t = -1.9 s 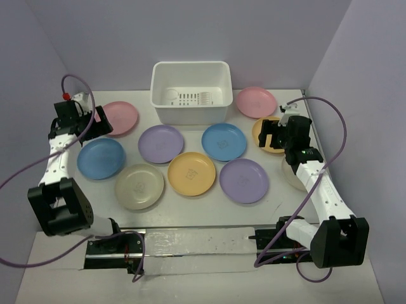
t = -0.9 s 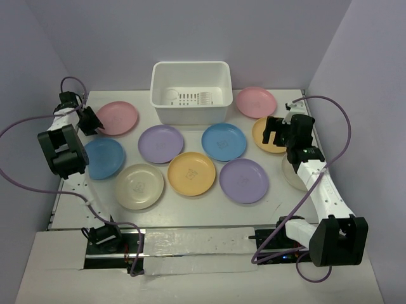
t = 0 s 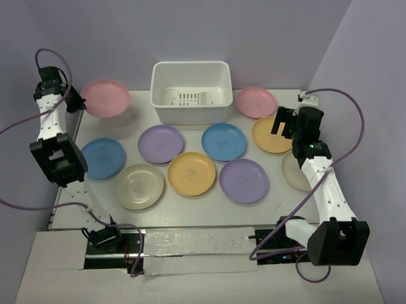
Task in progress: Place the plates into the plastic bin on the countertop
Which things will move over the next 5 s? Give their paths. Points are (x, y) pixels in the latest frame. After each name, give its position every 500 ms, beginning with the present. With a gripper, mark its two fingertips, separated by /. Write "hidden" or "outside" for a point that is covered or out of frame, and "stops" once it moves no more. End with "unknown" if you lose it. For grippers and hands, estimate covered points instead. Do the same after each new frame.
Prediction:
pink plate: (105, 98) (122, 68) (165, 74) (184, 85) (188, 94) (187, 101) stops
pink plate: (256, 103) (256, 103) (256, 103) (256, 103) (256, 103) (256, 103) (256, 103) (255, 102) (253, 100) (261, 83) (233, 69)
robot's left gripper: (85, 107)/(85, 107) (93, 73)/(93, 73) (150, 72)/(150, 72) (165, 81)/(165, 81) (171, 88)/(175, 89) (163, 73)/(183, 75) (133, 30)/(159, 31) (119, 54)/(144, 53) (108, 66)/(133, 65) (81, 83)/(103, 75) (82, 126)/(102, 118)
robot's right gripper: (276, 123)/(299, 127) (288, 105)/(313, 109) (280, 94)/(301, 98) (278, 89)/(298, 93) (276, 90)/(295, 94) (275, 92)/(293, 95) (272, 101)/(285, 104) (268, 105)/(277, 109) (269, 108)/(270, 108) (278, 92)/(278, 92) (264, 53)/(264, 53)

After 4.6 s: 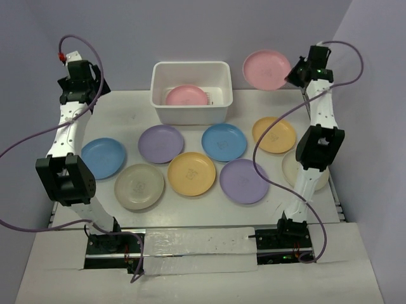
pink plate: (267, 70) (221, 68) (192, 73) (185, 80) (184, 91) (185, 101) stops
blue plate: (101, 158) (101, 158) (101, 158) (101, 158) (101, 158) (101, 158) (101, 158) (103, 156) (91, 130) (99, 93) (153, 64)
robot's left gripper: (80, 97)/(101, 88) (81, 132)/(101, 124) (73, 143)/(95, 134) (67, 149)/(89, 138) (70, 153)/(91, 142) (67, 167)/(85, 154) (78, 180)/(93, 167) (85, 173)/(90, 169) (81, 159)/(81, 159) (68, 97)/(68, 97) (133, 63)/(133, 63)
robot's right gripper: (286, 79)/(286, 79) (240, 56)/(240, 56) (217, 76)/(217, 76) (203, 75)/(203, 75) (197, 79)/(209, 80) (191, 72)/(210, 73) (227, 48)/(248, 50) (248, 87)/(267, 92) (255, 102)/(273, 107) (255, 109)/(273, 113) (278, 113)/(297, 118)

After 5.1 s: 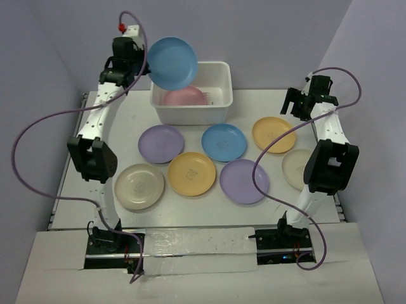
blue plate: (172, 63) (180, 86) (183, 100) (184, 100) (184, 100) (184, 100) (184, 100) (184, 100) (184, 100) hidden hidden
yellow plate: (274, 135) (274, 135) (274, 135) (274, 135) (273, 134) (267, 123) (259, 81) (221, 80) (185, 80) (182, 93) (182, 99)
robot's left gripper: (146, 65)/(146, 65) (159, 84)/(159, 84) (158, 82)/(175, 81) (140, 54)/(162, 53) (85, 82)/(107, 78) (97, 128)/(114, 122) (114, 145)/(128, 140) (119, 161)/(133, 161) (113, 164)/(129, 165) (113, 164)/(129, 166) (121, 174)/(133, 177)
robot's right gripper: (282, 113)/(301, 119) (292, 114)/(311, 120) (293, 115)/(309, 119) (290, 124)/(301, 127) (287, 132)/(293, 133) (286, 128)/(286, 128) (284, 82)/(284, 82) (233, 66)/(233, 66) (207, 80)/(207, 80) (196, 82)/(212, 83) (205, 58)/(226, 57)

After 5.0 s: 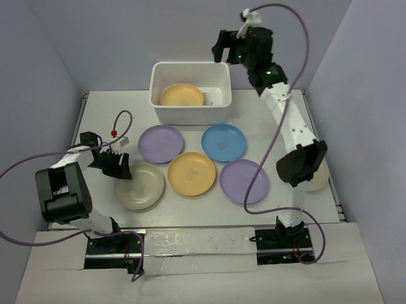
cream plate: (140, 186) (143, 188) (140, 133) (170, 78) (183, 80) (182, 85) (181, 97) stops
cream plate: (305, 170) (305, 170) (305, 170) (305, 170) (305, 170) (305, 170) (305, 170) (305, 170) (305, 157) (294, 91) (218, 69)
robot's left gripper: (122, 174)/(132, 177) (127, 178)/(127, 178) (116, 124)/(116, 124) (150, 60)/(150, 60) (164, 77)/(164, 77) (157, 79)/(168, 79) (154, 74)/(173, 73) (144, 55)/(165, 54) (141, 62)/(162, 61) (120, 71)/(141, 68) (92, 85)/(112, 77)
robot's right gripper: (213, 49)/(235, 48) (278, 91)/(299, 93) (301, 122)/(320, 124) (305, 136)/(325, 138) (301, 151)/(323, 148) (295, 169)/(313, 160) (280, 176)/(294, 166) (278, 175)/(285, 170) (283, 163)/(283, 163) (277, 86)/(277, 86) (200, 78)/(200, 78)

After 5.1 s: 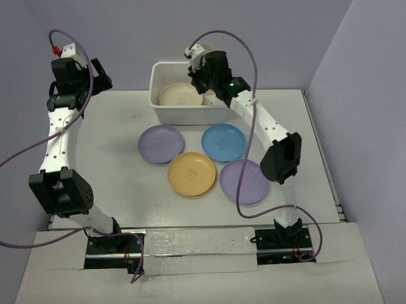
cream plate: (208, 66) (180, 80) (181, 96) (181, 96) (181, 96) (181, 96) (181, 96) (180, 96) (180, 96) hidden hidden
purple plate: (161, 144) (161, 144) (161, 144) (161, 144) (162, 144) (147, 103) (148, 62) (168, 76) (180, 95) stops
robot's left gripper: (90, 87)/(111, 79) (86, 93)/(107, 85) (90, 108)/(110, 100) (122, 145)/(134, 138) (142, 145)/(146, 143) (117, 144)/(117, 144) (123, 64)/(123, 64) (155, 82)/(155, 82) (150, 80)/(168, 80) (135, 48)/(158, 49) (121, 75)/(141, 73)
robot's right gripper: (193, 82)/(193, 82) (167, 96)/(167, 96) (155, 94)/(169, 81) (210, 74)/(231, 64) (254, 131)/(274, 127) (256, 155)/(274, 151) (256, 161)/(274, 156) (257, 163)/(275, 159) (256, 163)/(271, 160) (256, 167)/(263, 165) (260, 170)/(260, 170)

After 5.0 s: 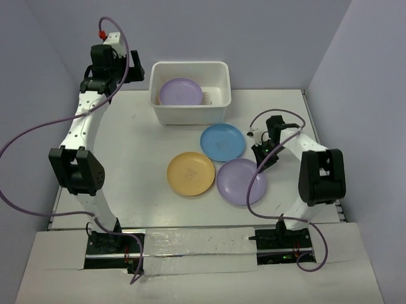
purple plate: (241, 182) (229, 105) (198, 75) (188, 71) (186, 92) (184, 94) (183, 94) (183, 94) (183, 94) (182, 94) hidden
yellow plate: (191, 174) (191, 174) (191, 174) (191, 174) (191, 174) (191, 174) (189, 174) (188, 145) (190, 71) (180, 90) (180, 93)
robot's left gripper: (123, 73)/(143, 71) (102, 113)/(121, 107) (127, 141)/(146, 140) (134, 145)/(153, 145) (148, 152)/(166, 154) (161, 165)/(175, 168) (171, 166)/(171, 166) (169, 136)/(169, 136) (165, 65)/(165, 65) (159, 83)/(162, 83) (146, 62)/(166, 61)
robot's right gripper: (259, 171)/(259, 171) (252, 98)/(252, 98) (221, 78)/(221, 78) (209, 78)/(209, 78) (192, 79)/(210, 83) (224, 58)/(245, 61) (258, 110)/(278, 115) (256, 124)/(274, 128) (249, 125)/(267, 129) (243, 126)/(262, 129) (239, 133)/(256, 135)

